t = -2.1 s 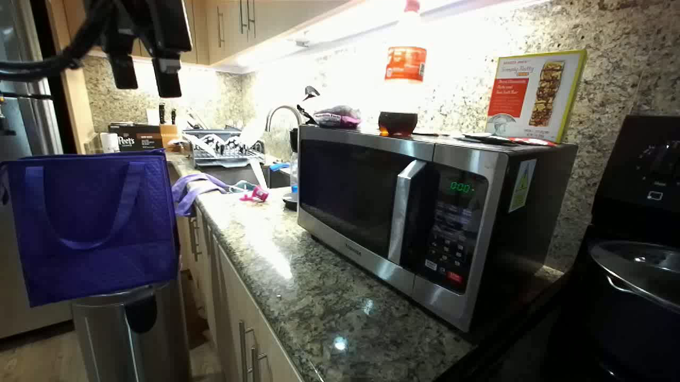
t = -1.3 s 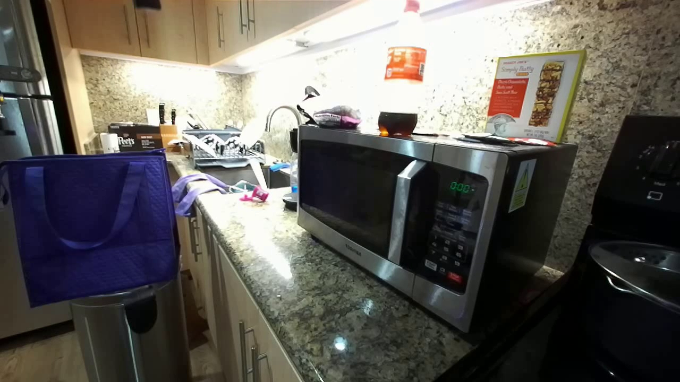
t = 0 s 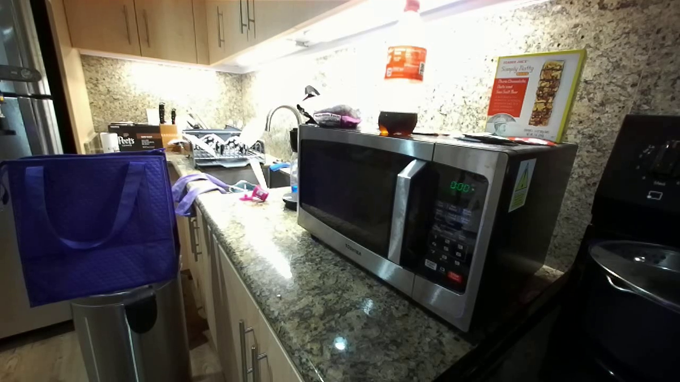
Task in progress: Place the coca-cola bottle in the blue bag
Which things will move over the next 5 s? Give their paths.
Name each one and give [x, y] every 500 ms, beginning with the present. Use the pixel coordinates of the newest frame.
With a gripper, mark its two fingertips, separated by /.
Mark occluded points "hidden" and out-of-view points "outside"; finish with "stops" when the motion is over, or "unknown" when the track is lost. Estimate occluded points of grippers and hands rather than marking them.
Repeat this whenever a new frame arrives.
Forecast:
gripper: outside outside/[335, 1] outside/[353, 10] outside/[352, 12] [402, 16]/[354, 29] [411, 27]/[366, 38] [409, 30]/[369, 39] [393, 43]/[364, 53] [372, 34]/[358, 50] outside/[394, 19] outside/[401, 12]

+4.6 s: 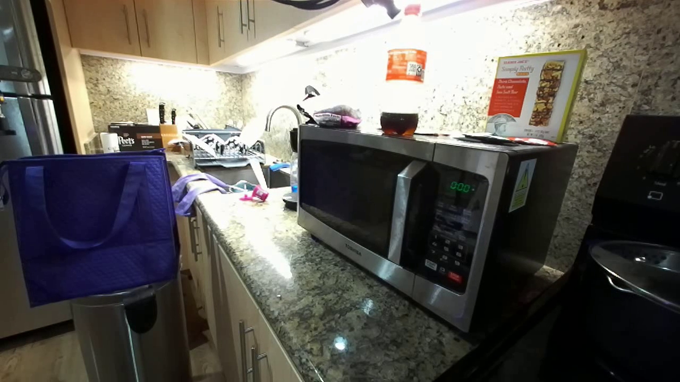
gripper: outside/[399, 13] outside/[400, 14] [432, 11]/[408, 27] [422, 28]/[410, 34] outside [345, 9]/[334, 18] [343, 18]/[322, 31] [341, 6]/[310, 22] outside outside/[363, 0] outside/[375, 12]

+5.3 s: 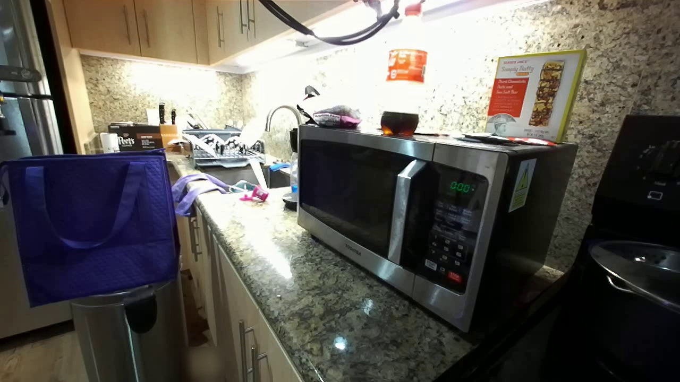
coca-cola bottle: [406, 75] [405, 75] [403, 74] [381, 48] [311, 50] [283, 41] [255, 32] [250, 31] [242, 34] [211, 63] [199, 72]
gripper: [423, 1]/[384, 18] [426, 18]/[400, 28] [422, 21]/[406, 26] outside outside/[309, 7] outside/[277, 5] outside outside outside/[231, 2] [201, 31]/[189, 37] [189, 41]/[177, 47]

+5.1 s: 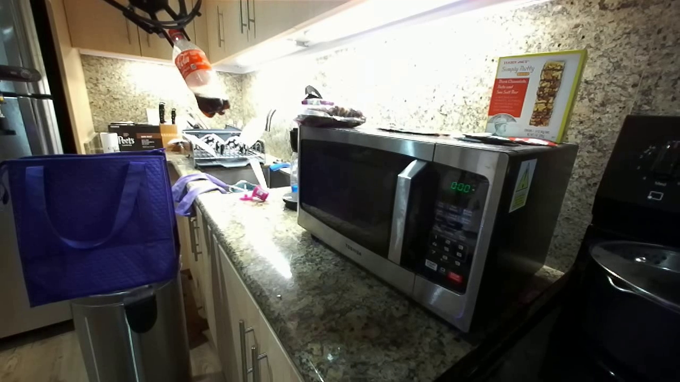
coca-cola bottle: [198, 73] [189, 72] [176, 81] [174, 100] [157, 98] [134, 102] [121, 113] [109, 108] [101, 106] [97, 105] [94, 105]
gripper: [189, 41]/[177, 47] [176, 38]/[164, 44] [159, 48]/[149, 54] [158, 71]/[149, 77] [138, 62]/[128, 68] [119, 70]/[107, 73] [112, 86]/[99, 89] [93, 67]/[79, 71] [86, 66]/[73, 70] [87, 68]/[73, 71] [93, 79]/[78, 82]

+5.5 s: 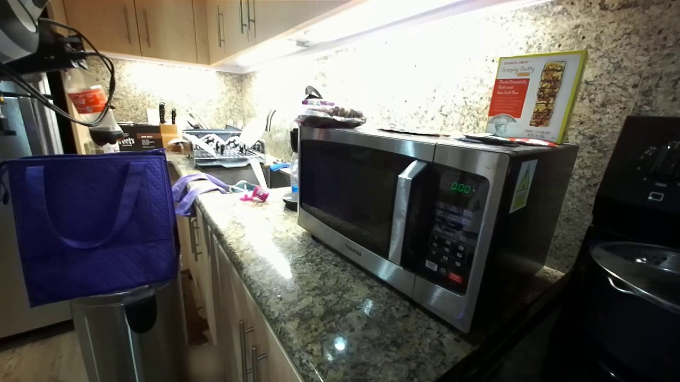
coca-cola bottle: [91, 105] [89, 113] [84, 118] [79, 121] [100, 138] [98, 139] [97, 136] [101, 144] [108, 148] [120, 152] [129, 155]
gripper: [83, 66]/[67, 68] [81, 79]/[66, 82] [63, 76]/[45, 78] [76, 78]/[58, 78] [103, 98]/[85, 97] [108, 91]/[91, 89] [106, 79]/[89, 77] [91, 88]/[73, 85] [94, 93]/[77, 90] [117, 103]/[100, 101] [135, 117]/[119, 116]

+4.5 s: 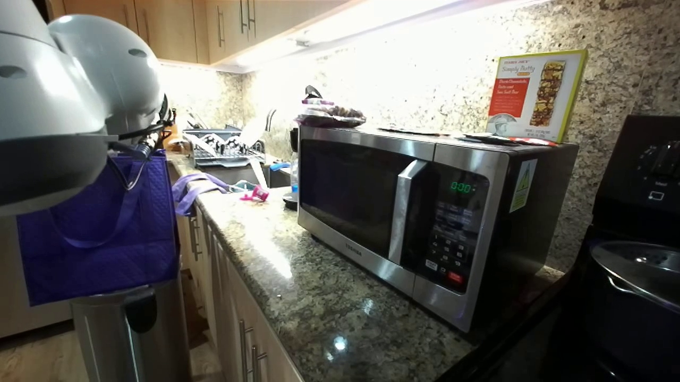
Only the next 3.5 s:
coca-cola bottle: [119, 152] [129, 153] [134, 175] [137, 186] hidden hidden hidden hidden
gripper: [115, 103]/[99, 100] [133, 115]/[118, 114] [142, 144]/[128, 144] [149, 152]/[130, 152] [162, 144]/[128, 143] [156, 108]/[122, 106] [125, 77]/[97, 76] [25, 18]/[13, 21]

